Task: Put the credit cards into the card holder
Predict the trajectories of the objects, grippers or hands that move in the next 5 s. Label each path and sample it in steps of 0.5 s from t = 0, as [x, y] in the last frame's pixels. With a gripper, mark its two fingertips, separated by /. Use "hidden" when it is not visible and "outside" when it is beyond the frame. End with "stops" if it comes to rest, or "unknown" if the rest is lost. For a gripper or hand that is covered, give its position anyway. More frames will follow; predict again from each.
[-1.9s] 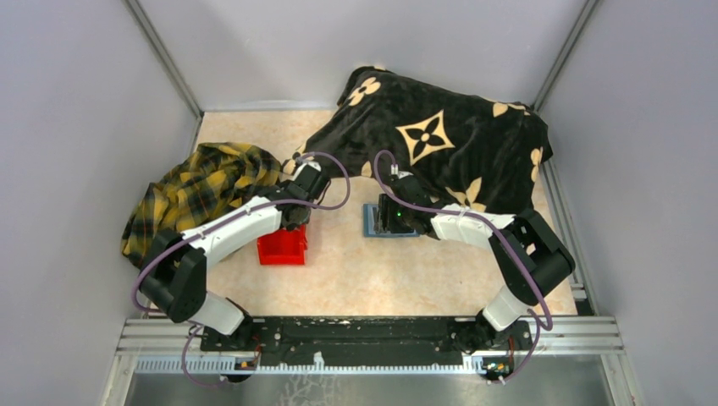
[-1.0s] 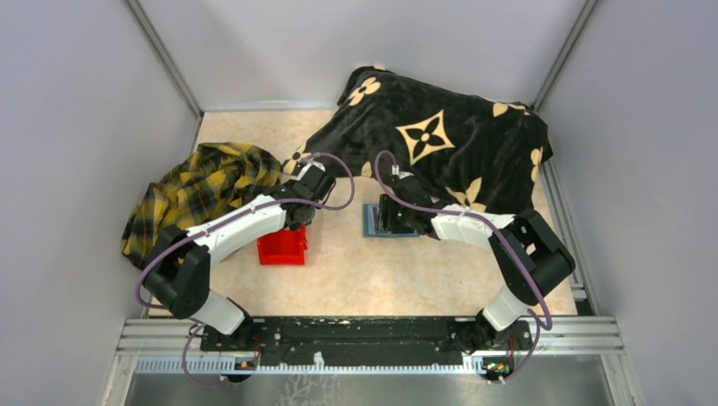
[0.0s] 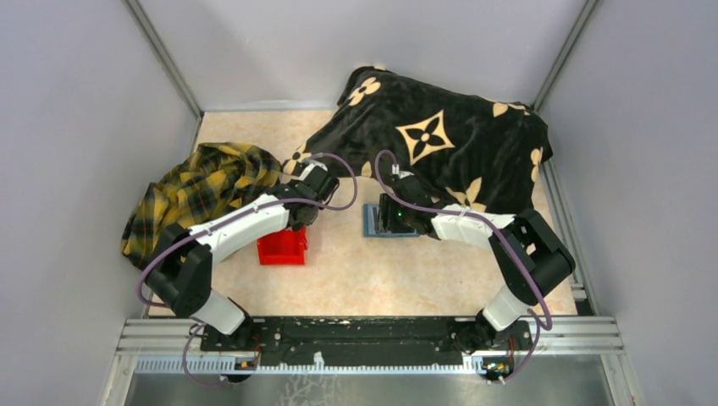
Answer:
red plastic bin: [283, 234] [289, 234] [295, 234] [299, 233] [302, 231] [303, 231] [302, 231] [302, 228] [303, 223] stops
robot's left gripper: [288, 211]/[298, 214] [292, 212]/[295, 213] [298, 211]/[298, 211] [301, 210]/[302, 211] [304, 209]/[307, 209] [306, 212]/[308, 212] [306, 221]/[309, 220] [301, 214]/[306, 213] [302, 207]/[307, 207] [295, 198]/[300, 196] [268, 222]/[275, 218]
robot's right gripper: [376, 226]/[391, 226] [377, 227]/[392, 227] [378, 228]/[392, 228] [380, 228]/[395, 228] [383, 228]/[398, 228] [383, 228]/[398, 228] [383, 228]/[398, 227] [383, 227]/[398, 226] [382, 225]/[397, 224] [378, 215]/[393, 213] [321, 183]/[335, 179]

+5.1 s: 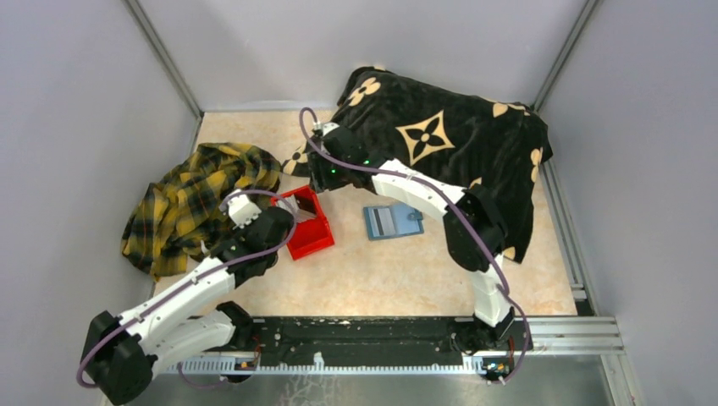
black credit card: [305, 204] [306, 205] [306, 205] [305, 206] [304, 207] [304, 207] [306, 201] [326, 203] hidden [342, 220] [339, 223]
robot's left gripper: [264, 226]/[271, 220] [263, 237]/[270, 230] [266, 237]/[272, 231] [274, 236]/[281, 230] [275, 236]/[282, 230] [273, 233]/[281, 227] [271, 222]/[279, 216] [267, 207]/[279, 199] [302, 216]/[309, 205] [322, 219]/[326, 205] [330, 222]/[335, 208]
robot's right gripper: [310, 188]/[324, 183] [292, 201]/[306, 196] [287, 205]/[301, 201] [289, 205]/[299, 202] [288, 209]/[293, 207] [294, 205]/[295, 204] [302, 192]/[303, 192] [327, 192]/[327, 192] [353, 215]/[353, 215] [345, 225]/[345, 225] [335, 230]/[336, 230]

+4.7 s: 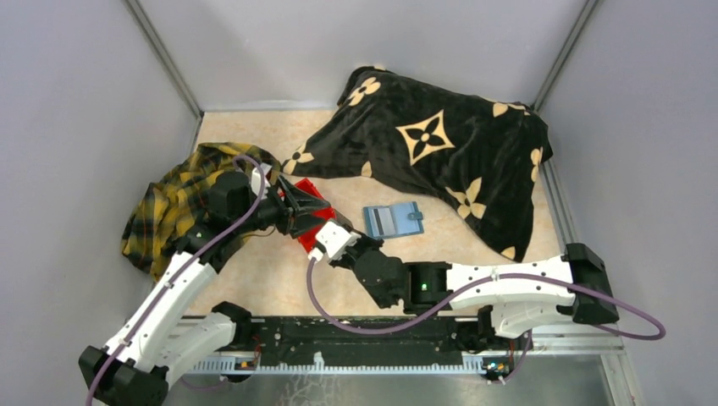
black credit card: [342, 220] [337, 225] [336, 225] [343, 222] [356, 217] [366, 218] [375, 221] [382, 221] stops
robot's left gripper: [325, 219]/[329, 204] [333, 224]/[338, 210] [338, 220]/[338, 220] [338, 219]/[338, 219] [355, 215]/[355, 215] [383, 211]/[383, 211] [382, 215]/[382, 215] stops
robot's right gripper: [343, 224]/[344, 224] [331, 233]/[331, 233] [331, 232]/[331, 231] [348, 246]/[369, 228] [400, 204]/[421, 201] [419, 216]/[421, 216] stops

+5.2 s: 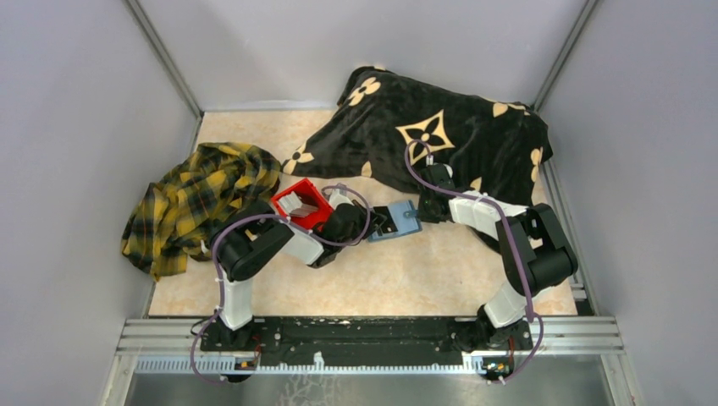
blue card holder: [393, 221] [393, 223] [394, 225] [394, 226] [394, 226] [392, 229] [390, 231] [383, 234] stops
black credit card: [384, 220] [385, 222] [387, 225] [387, 226] [387, 227] [385, 230] [382, 232] [375, 235] stops
robot's left gripper: [385, 216]/[385, 216] [388, 216]/[388, 216] [389, 222]/[389, 222] [389, 224]/[389, 224] [388, 226]/[388, 226] [384, 230]/[384, 230] [381, 231]/[381, 231] [376, 230]/[376, 230] stops
robot's right gripper: [422, 218]/[422, 218] [422, 218]/[422, 218] [422, 218]/[423, 218] [422, 218]/[422, 218] [421, 218]/[422, 218] [422, 217]/[422, 217] [426, 216]/[427, 216] [420, 213]/[423, 213] [415, 215]/[417, 215] [412, 212]/[416, 212] [401, 213]/[405, 213]

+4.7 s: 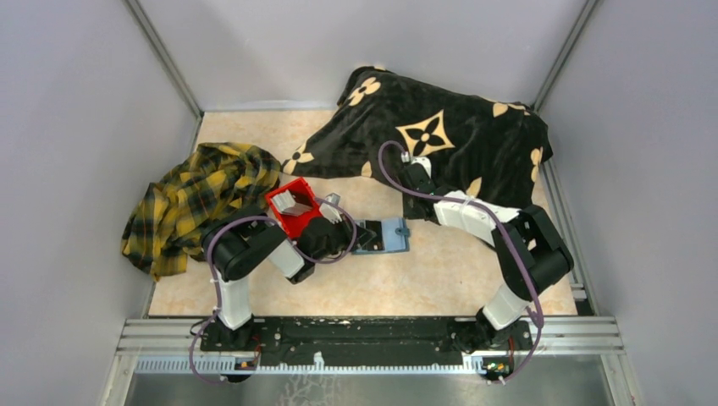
robot's right gripper: [410, 211]/[413, 211] [396, 217]/[399, 216] [392, 222]/[396, 222] stops

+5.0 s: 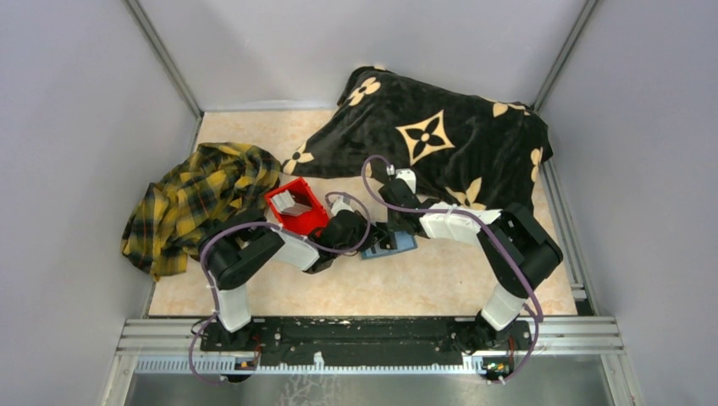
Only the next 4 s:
black credit card: [384, 236] hidden hidden hidden hidden [371, 225] stops
robot's left gripper: [386, 235]/[386, 235] [382, 242]/[391, 238] [377, 246]/[388, 242] [374, 244]/[386, 241] [364, 240]/[374, 237] [352, 239]/[359, 237] [347, 234]/[350, 234] [355, 220]/[355, 220] [358, 218]/[358, 218]

